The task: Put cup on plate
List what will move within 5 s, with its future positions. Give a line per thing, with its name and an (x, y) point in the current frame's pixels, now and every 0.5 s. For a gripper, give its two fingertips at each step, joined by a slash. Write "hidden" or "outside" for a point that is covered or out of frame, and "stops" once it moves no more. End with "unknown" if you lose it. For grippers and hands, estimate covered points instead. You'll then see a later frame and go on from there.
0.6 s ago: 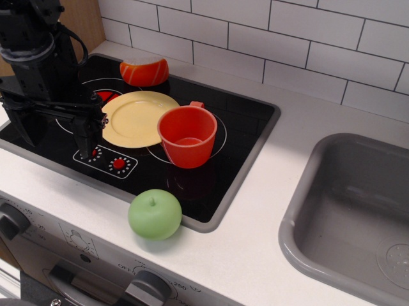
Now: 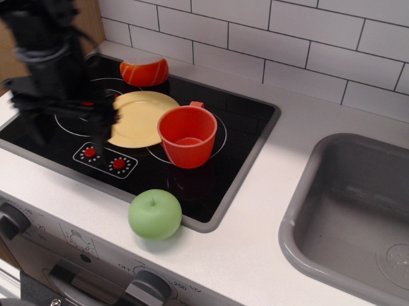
red cup: (187, 135) (187, 135) (187, 135) (187, 135) (186, 134) (185, 131) (183, 129) (139, 106) (129, 97) (135, 101) (137, 103)
black robot gripper: (40, 144)/(101, 154) (79, 121)/(137, 127) (118, 98)/(174, 100) (150, 98)/(206, 99) (162, 101)/(208, 103) (171, 102)/(203, 103) (179, 103)/(199, 104) (135, 81)/(155, 81) (123, 74)/(143, 72) (125, 79)/(149, 77) (117, 81)/(161, 80)

